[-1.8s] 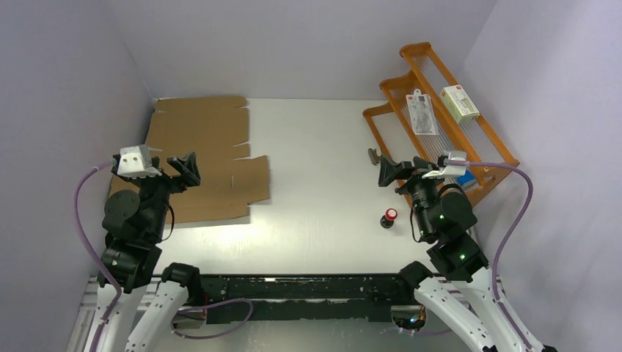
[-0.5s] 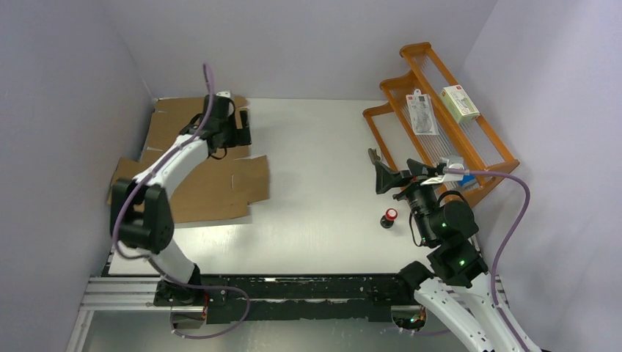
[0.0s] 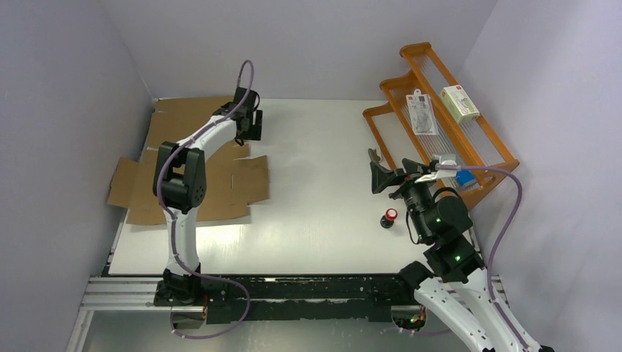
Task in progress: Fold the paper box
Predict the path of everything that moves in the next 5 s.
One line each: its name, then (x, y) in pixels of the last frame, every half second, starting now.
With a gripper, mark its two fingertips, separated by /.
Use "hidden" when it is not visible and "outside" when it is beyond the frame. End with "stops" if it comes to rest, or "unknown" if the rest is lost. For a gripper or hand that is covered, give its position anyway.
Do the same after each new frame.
brown cardboard box blank: (191, 165) (189, 165) (200, 163) (231, 158) (259, 163) (269, 178) (268, 184) (268, 184) (272, 181) (277, 176) (287, 174)
robot's left gripper: (231, 135)/(255, 138) (239, 135)/(255, 140) (248, 136)/(249, 137) (286, 136)/(286, 136) (313, 161)/(313, 162) (303, 186)/(308, 198) (237, 179)/(265, 185) (200, 206)/(226, 194) (201, 208)/(222, 193) (205, 182)/(227, 170) (224, 147)/(246, 138)
robot's right gripper: (373, 160)/(403, 158) (370, 161)/(400, 158) (369, 162)/(399, 158) (368, 162)/(398, 158) (368, 162)/(398, 158) (364, 163)/(394, 158) (337, 165)/(364, 159) (330, 170)/(355, 169) (332, 186)/(357, 187) (326, 213)/(352, 210) (310, 219)/(334, 209)

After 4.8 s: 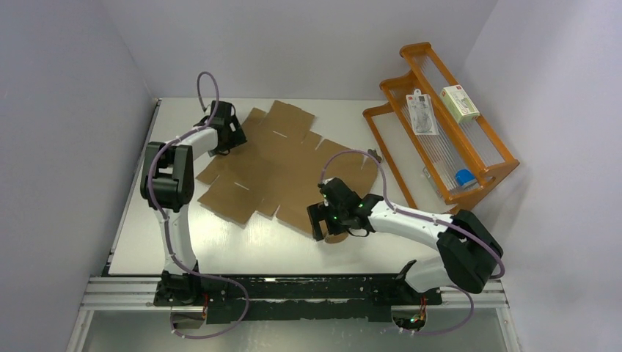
brown cardboard box blank: (286, 174) (289, 175) (292, 176) (295, 180) (299, 185) (299, 187) (298, 188) (298, 193) stops
robot's left gripper: (221, 152)/(242, 143) (212, 150)/(235, 137) (221, 196)/(244, 184) (224, 184)/(247, 173) (235, 158)/(257, 151) (241, 168)/(265, 163) (246, 195)/(272, 192) (239, 179)/(265, 176) (233, 158)/(257, 152) (246, 157)/(265, 151) (246, 171)/(265, 165)
robot's right gripper: (315, 235)/(339, 226) (317, 174)/(342, 170) (327, 188)/(351, 186) (325, 216)/(349, 210) (305, 244)/(329, 234) (324, 193)/(349, 190) (325, 207)/(350, 204) (313, 233)/(338, 227) (328, 163)/(354, 163) (325, 151)/(347, 154) (321, 175)/(342, 178)

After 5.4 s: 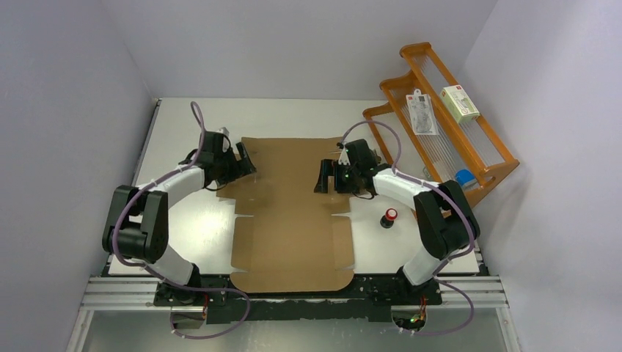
robot's left gripper: (236, 178)/(256, 170) (233, 142)/(252, 135) (240, 149)/(256, 143) (251, 146)/(253, 145) (255, 143)/(255, 143) (255, 144)/(261, 144) (231, 146)/(246, 142) (213, 178)/(228, 171) (220, 182)/(224, 180) (232, 174)/(232, 174) (242, 168)/(242, 168)
robot's right gripper: (315, 190)/(337, 190) (308, 143)/(327, 144) (297, 145)/(312, 146) (296, 146)/(310, 148) (291, 148)/(308, 148) stops

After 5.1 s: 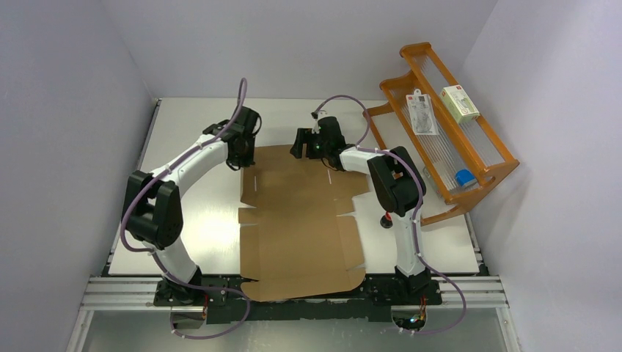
robot's left gripper: (247, 166)/(247, 166) (258, 164)/(258, 165) (241, 169)/(244, 170) (223, 172)/(243, 171) (231, 212)/(248, 208) (238, 221)/(252, 217) (246, 218)/(249, 217) (256, 204)/(256, 204) (242, 188)/(255, 187) (270, 166)/(290, 165) (283, 166)/(301, 167)
robot's right gripper: (291, 152)/(308, 152) (291, 153)/(308, 152) (291, 152)/(308, 152) (292, 154)/(310, 154) (289, 176)/(306, 174) (281, 194)/(298, 190) (279, 191)/(296, 188) (275, 191)/(292, 188) (294, 160)/(312, 159) (334, 136)/(352, 141) (337, 143)/(352, 148)

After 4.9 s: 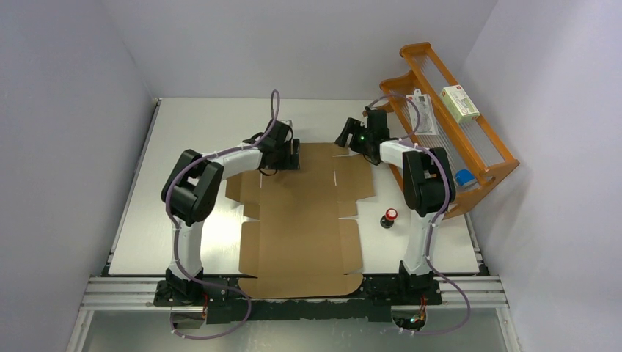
brown cardboard box blank: (300, 218) (300, 217) (299, 217) (295, 220) (295, 220) (295, 220) (295, 220) (291, 221) stops
robot's right gripper: (336, 142)/(352, 147) (340, 146)/(343, 147) (332, 144)/(333, 144) (324, 146)/(331, 145) (348, 153)/(364, 155) (356, 172)/(363, 174) (351, 169)/(352, 169) (342, 166)/(342, 166) (329, 167)/(330, 166) (321, 169)/(326, 167) (324, 171)/(343, 166)

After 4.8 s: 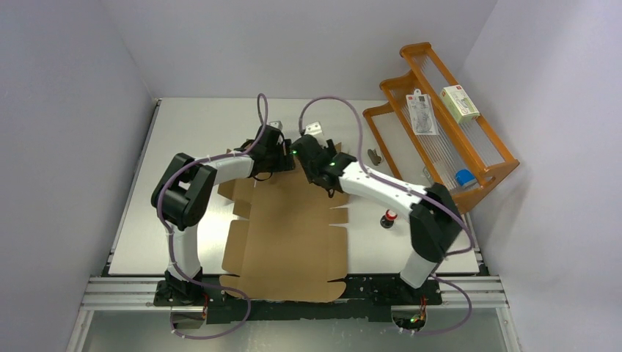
robot's left gripper: (278, 168)/(295, 166) (274, 168)/(293, 167) (278, 197)/(297, 199) (280, 197)/(299, 199) (284, 195)/(303, 197) (282, 194)/(301, 195) (278, 178)/(297, 177) stops
robot's right gripper: (317, 170)/(333, 164) (336, 194)/(355, 193) (335, 210)/(351, 211) (339, 213)/(346, 213) (325, 202)/(327, 201) (319, 172)/(330, 170) (308, 146)/(325, 140) (302, 144)/(315, 135) (303, 151)/(310, 144) (312, 147)/(313, 147) (309, 151)/(310, 149)

